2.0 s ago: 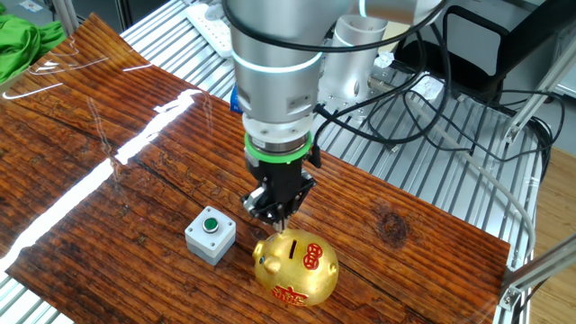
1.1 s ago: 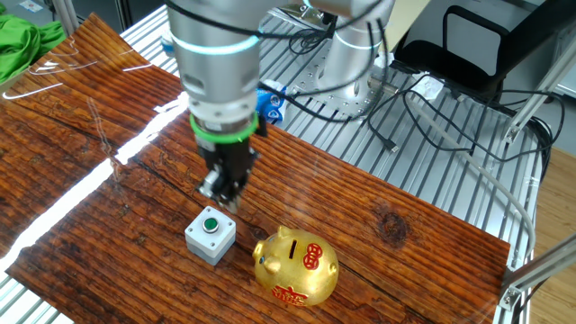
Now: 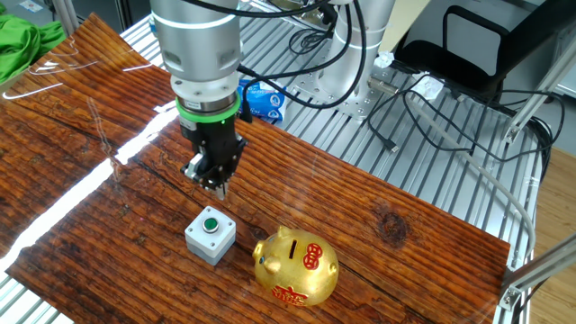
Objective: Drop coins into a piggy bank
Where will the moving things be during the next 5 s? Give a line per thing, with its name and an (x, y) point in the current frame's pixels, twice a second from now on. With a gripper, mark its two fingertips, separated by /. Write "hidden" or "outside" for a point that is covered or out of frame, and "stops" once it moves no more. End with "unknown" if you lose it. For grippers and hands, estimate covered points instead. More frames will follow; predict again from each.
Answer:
small coin: (221, 198) (235, 203) (252, 211) (266, 214) (275, 217) (280, 218) (282, 219) (287, 222) stops
gripper: (221, 194)/(221, 193) (235, 201)/(235, 200) (254, 206)/(255, 206) (269, 212)/(269, 211) (276, 214)/(277, 214) (280, 214)/(280, 213) (284, 215)/(284, 215) (288, 217)/(288, 217) stops

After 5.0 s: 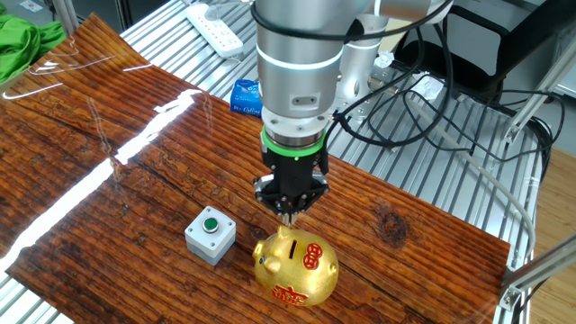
small coin: (290, 225) (290, 225) (290, 225) (290, 225) (290, 225) (291, 231) (292, 240) (292, 244) stops
gripper: (289, 220)/(290, 220) (289, 220)/(290, 220) (289, 220)/(290, 220) (290, 220)/(290, 220) (290, 220)/(290, 219) (291, 224)/(291, 224) (292, 237)/(293, 237) (293, 240)/(293, 240) stops

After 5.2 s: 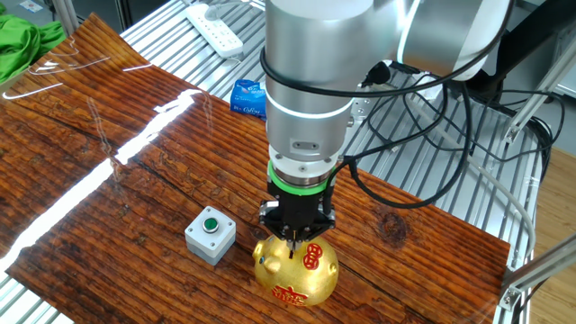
gripper: (294, 244)/(295, 245) (294, 244)/(295, 244) (294, 246)/(295, 246) (294, 245)/(295, 245) (294, 247)/(295, 247) (295, 246)/(295, 246) (293, 246)/(297, 246) (286, 246)/(302, 246) (291, 244)/(291, 244) (289, 235)/(289, 235) (286, 225)/(286, 225)

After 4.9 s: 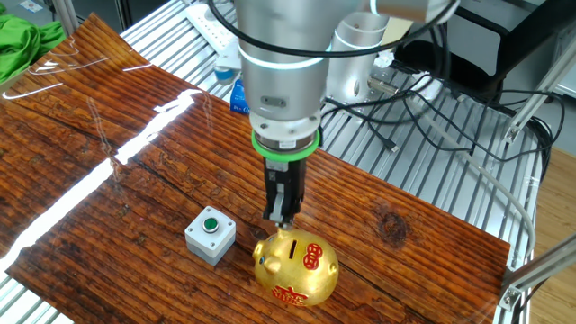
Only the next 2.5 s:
gripper: (286, 225)/(286, 225) (278, 212)/(278, 212) (268, 210)/(268, 210) (244, 226)/(244, 226) (230, 234)/(230, 234) (221, 239)/(221, 239)

